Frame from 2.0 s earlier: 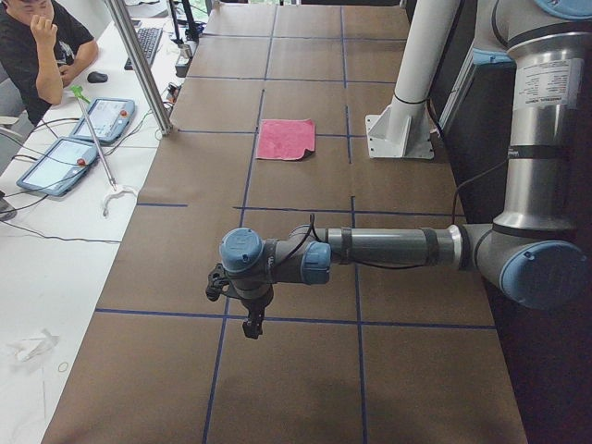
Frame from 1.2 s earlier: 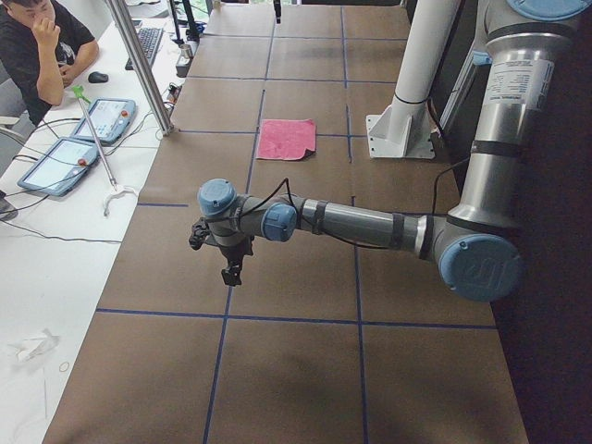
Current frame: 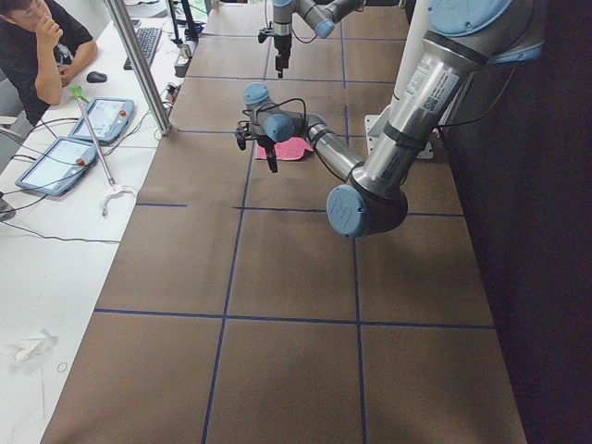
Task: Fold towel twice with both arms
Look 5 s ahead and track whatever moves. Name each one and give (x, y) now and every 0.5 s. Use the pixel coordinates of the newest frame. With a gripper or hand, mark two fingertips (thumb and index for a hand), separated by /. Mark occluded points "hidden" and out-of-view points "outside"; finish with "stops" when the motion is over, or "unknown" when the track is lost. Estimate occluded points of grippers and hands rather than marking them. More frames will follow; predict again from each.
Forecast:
hand on the left: (44, 19)/(52, 20) (45, 19)/(55, 19) (37, 21)/(48, 17) (28, 23)/(37, 15) (24, 24)/(32, 15) (17, 28)/(24, 19) (10, 32)/(15, 24) stops
robot's left gripper: (275, 174)/(273, 157) (301, 159)/(292, 145) (314, 153)/(302, 141) (315, 153)/(302, 141) (314, 156)/(301, 144) (314, 157)/(302, 145) (314, 158)/(302, 146) (313, 159)/(302, 147) (312, 157)/(304, 148) (309, 155)/(307, 152) (308, 153)/(308, 152)
robot's right gripper: (281, 77)/(286, 68) (290, 94)/(299, 85) (300, 107)/(310, 98) (306, 115)/(315, 105) (304, 119)/(313, 108) (299, 123)/(309, 113) stops

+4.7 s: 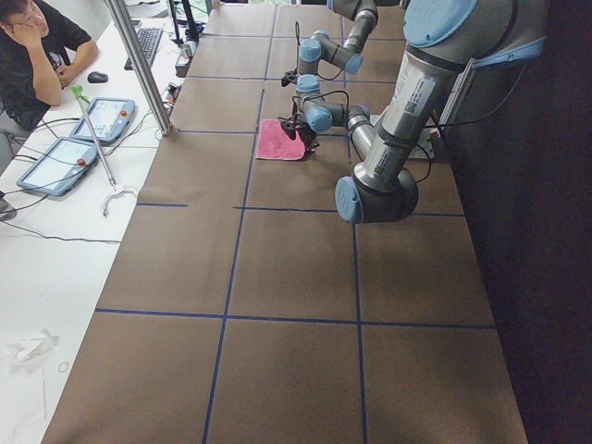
robot's left gripper: (308, 154)/(307, 152) (308, 152)/(308, 152) (308, 152)/(308, 152) (308, 152)/(307, 152) (307, 153)/(307, 152) (307, 152)/(307, 152) (307, 152)/(307, 152) (307, 149)/(307, 149) (311, 144)/(310, 144) (316, 143)/(316, 143) (317, 142)/(316, 142)
robot's right gripper: (298, 122)/(308, 112) (299, 123)/(309, 112) (302, 125)/(312, 115) (304, 127)/(315, 117) (305, 127)/(314, 119) (307, 126)/(313, 121) (311, 123)/(311, 123) (311, 122)/(311, 121) (316, 118)/(316, 118) (321, 113)/(321, 112) (318, 109)/(318, 109)

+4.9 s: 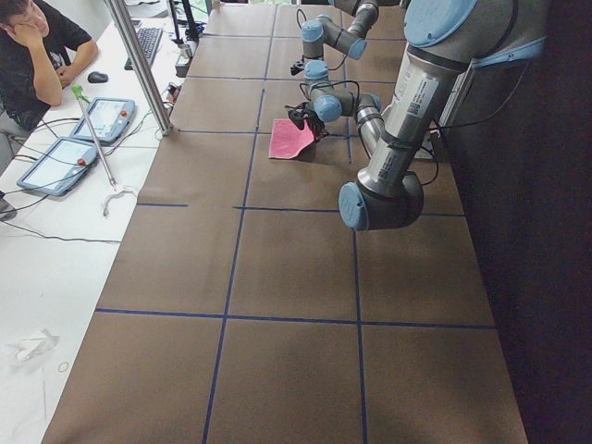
robot's left gripper: (317, 142)/(316, 142) (315, 141)/(314, 141) (308, 138)/(308, 138) (303, 139)/(303, 139) (300, 144)/(300, 144) (296, 144)/(296, 144) (290, 144)/(290, 144) (287, 145)/(287, 145) (283, 144)/(282, 144) (277, 146)/(277, 146) (275, 145)/(274, 144)
robot's right gripper: (318, 109)/(318, 109) (316, 110)/(316, 110) (315, 109)/(315, 109) (313, 112)/(313, 112) (307, 117)/(307, 117) (301, 114)/(301, 114) (297, 112)/(297, 112) (294, 114)/(295, 114) (291, 114)/(291, 114) (288, 114)/(288, 114) (283, 116)/(286, 115)

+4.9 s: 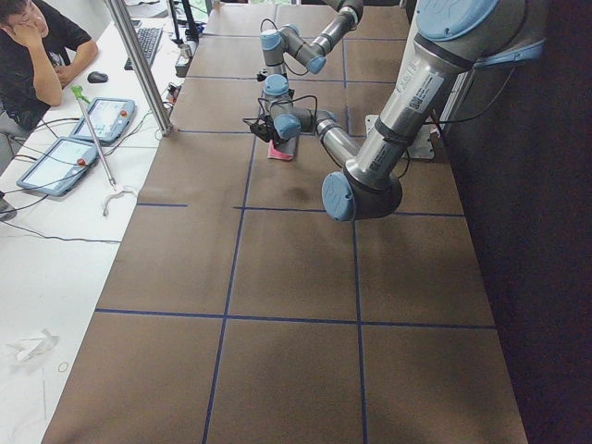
robot's left gripper: (276, 146)/(275, 145) (271, 147)/(263, 139) (266, 147)/(254, 130) (264, 152)/(259, 132) (273, 158)/(274, 139) (283, 165)/(284, 147) (285, 166)/(286, 148) (286, 165)/(287, 150) (291, 163)/(292, 151) stops
robot's right gripper: (285, 116)/(286, 115) (268, 112)/(279, 106) (252, 93)/(266, 87) (262, 74)/(272, 68) (277, 69)/(283, 60) (285, 55)/(286, 45) (281, 35)/(280, 26) (279, 33)/(278, 23) stops

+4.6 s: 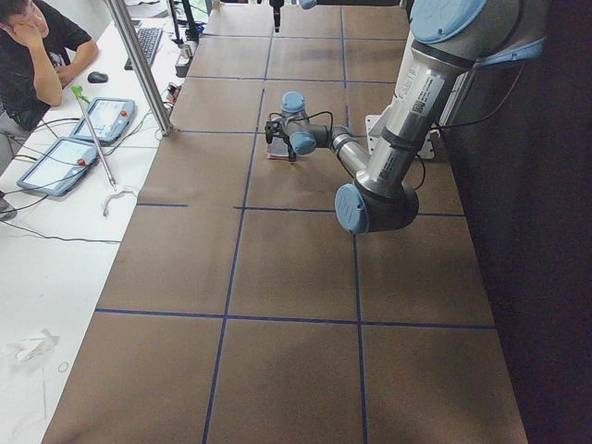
pink and grey towel: (281, 139) (281, 138) (281, 138) (280, 137) (280, 133) (281, 129) (281, 125) stops
hand on the left: (9, 32)/(13, 24) (8, 33)/(11, 25) (6, 34)/(9, 25) (4, 34)/(7, 26) (25, 34)/(29, 29) (60, 34)/(65, 35) (88, 35)/(93, 41) (94, 41)/(99, 47) (99, 46)/(105, 52) stops
hand on the right: (56, 68)/(55, 75) (56, 68)/(54, 75) (56, 68)/(54, 75) (56, 68)/(54, 75) outside outside outside outside (5, 23)/(0, 31) stops
robot's left gripper: (292, 161)/(292, 152) (292, 159)/(292, 152) (292, 157)/(292, 154) (291, 147)/(291, 147) (287, 135)/(287, 134) (281, 119)/(281, 119) (286, 114)/(286, 114) (289, 110)/(289, 110) (283, 109)/(289, 106) (270, 119)/(282, 108) (252, 136)/(265, 123)
robot's right gripper: (277, 33)/(277, 23) (277, 31)/(277, 22) (277, 30)/(276, 21) (277, 30)/(276, 21) (277, 29)/(276, 20) (277, 28)/(277, 19) (277, 27)/(277, 18) (277, 24)/(278, 16) (276, 24)/(277, 15) (273, 23)/(273, 14) (271, 20)/(271, 12)

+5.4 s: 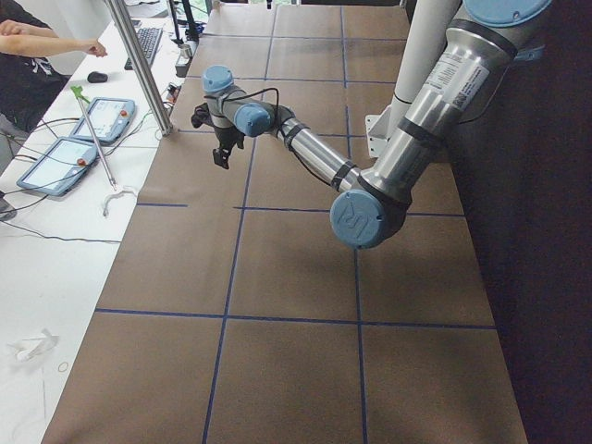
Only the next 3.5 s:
hand on the left: (100, 47)/(106, 54) (98, 47)/(105, 54) (93, 46)/(99, 52) (77, 38)/(82, 40) (51, 18)/(54, 13) (58, 22)/(62, 20) (86, 44)/(92, 49) (87, 47)/(94, 53)
hand on the right: (6, 24)/(0, 31) (39, 36)/(44, 36) (58, 54)/(64, 53) (49, 78)/(43, 85) (57, 77)/(56, 86) outside outside outside
robot's left gripper: (227, 169)/(241, 150) (206, 228)/(222, 205) (202, 289)/(220, 260) (210, 327)/(226, 294) (235, 350)/(249, 315) (243, 354)/(254, 319) (241, 336)/(248, 302) (267, 332)/(271, 300)
robot's right gripper: (270, 9)/(268, 1) (270, 2)/outside (274, 1)/outside (278, 3)/outside (289, 6)/outside stops

